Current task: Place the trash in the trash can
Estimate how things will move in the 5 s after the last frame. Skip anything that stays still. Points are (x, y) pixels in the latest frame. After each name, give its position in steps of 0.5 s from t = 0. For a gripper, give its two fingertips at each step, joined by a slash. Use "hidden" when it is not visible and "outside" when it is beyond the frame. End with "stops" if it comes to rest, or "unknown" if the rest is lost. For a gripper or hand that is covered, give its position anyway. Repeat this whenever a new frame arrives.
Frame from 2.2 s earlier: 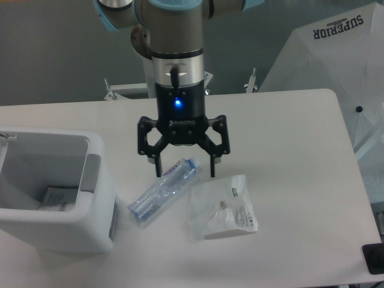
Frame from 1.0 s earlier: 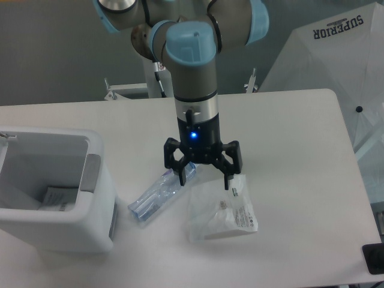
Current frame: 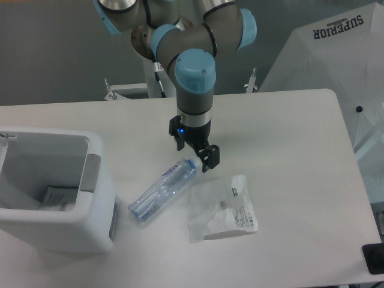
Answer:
clear plastic bottle: (164, 190) (164, 190) (164, 190) (164, 190) (164, 190) (164, 190) (163, 190) (160, 190) (166, 192) (190, 208) (179, 206)
gripper: (207, 168)/(184, 147) (178, 193)/(152, 173) (160, 205)/(137, 184) (157, 206)/(134, 186) (159, 211)/(136, 191) (162, 211)/(139, 192) (160, 210)/(142, 194) (159, 209)/(143, 196) (160, 210)/(145, 198) (197, 224)/(174, 214) (202, 229)/(170, 219)

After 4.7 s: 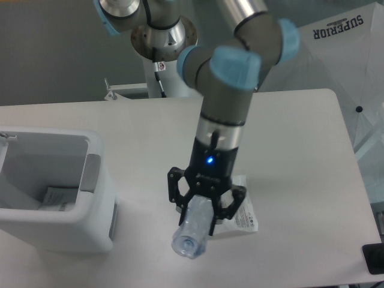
clear plastic bottle: (201, 215) (169, 202) (67, 192) (25, 181) (45, 189) (57, 183) (42, 193) (38, 198) stops
gripper: (212, 230)/(184, 221) (179, 221)/(146, 210) (85, 215)/(49, 199) outside (5, 201)/outside (44, 194)/outside (211, 192)/(164, 185) (262, 181)/(225, 187) (264, 168)/(234, 176) (258, 172)/(231, 183) (254, 174)/(227, 185)

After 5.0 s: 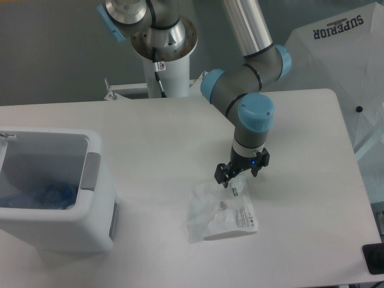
white plastic bag: (221, 209) (221, 209) (221, 209) (221, 209) (220, 209) (221, 209) (221, 209) (219, 207) (231, 206) (201, 169) (137, 166)
gripper: (254, 174)/(227, 185) (251, 178)/(224, 187) (252, 179)/(224, 189) (250, 180)/(225, 189) (248, 181)/(226, 189) (244, 184)/(229, 189) (235, 186)/(230, 188) (231, 187)/(231, 187) (252, 187)/(252, 187) (238, 164)/(238, 164) (137, 154)/(137, 154)

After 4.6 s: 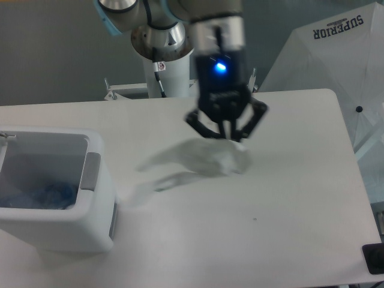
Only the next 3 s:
white plastic bag: (197, 164) (130, 166) (63, 168) (26, 171) (33, 179) (40, 187) (44, 191)
gripper: (231, 162)/(231, 162) (125, 153)/(125, 153) (62, 177)/(62, 177) (48, 175)/(48, 175) (56, 178)/(38, 162) (113, 169)/(74, 157) (206, 165)/(153, 159)

